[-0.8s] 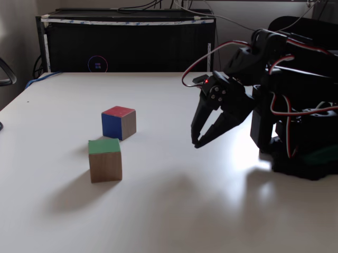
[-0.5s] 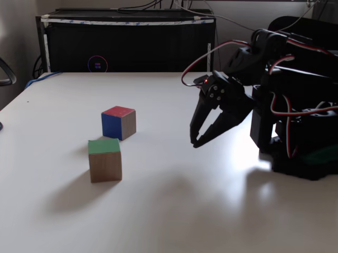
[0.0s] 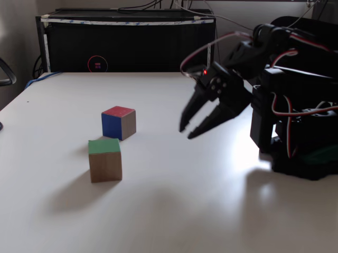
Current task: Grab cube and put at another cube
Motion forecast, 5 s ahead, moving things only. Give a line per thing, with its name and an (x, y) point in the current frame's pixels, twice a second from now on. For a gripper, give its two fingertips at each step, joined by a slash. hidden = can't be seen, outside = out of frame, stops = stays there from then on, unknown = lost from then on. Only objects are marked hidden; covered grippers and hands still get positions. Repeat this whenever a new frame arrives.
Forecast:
green-topped wooden cube: (105, 160) (105, 160) (105, 160) (105, 160) (105, 160) (105, 160) (104, 159) (102, 157) (101, 125) (111, 83) (118, 80)
gripper: (191, 141)/(186, 138) (167, 127)/(144, 119) (131, 128)/(94, 122) (127, 152)/(84, 153) (124, 160)/(82, 163) (124, 170)/(82, 174) (121, 172)/(84, 176) (118, 169)/(89, 171) (116, 143)/(89, 143) (124, 91)/(99, 86) (137, 86)/(115, 81)

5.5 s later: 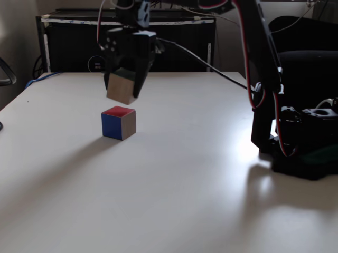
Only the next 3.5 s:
green-topped wooden cube: (123, 86) (121, 91) (119, 96) (117, 100) stops
gripper: (133, 96)/(113, 92) (127, 105)/(107, 101) (128, 107)/(102, 102) (134, 87)/(104, 81) (191, 40)/(161, 18) (189, 72)/(180, 60) (180, 127)/(179, 127) (193, 152)/(193, 152)

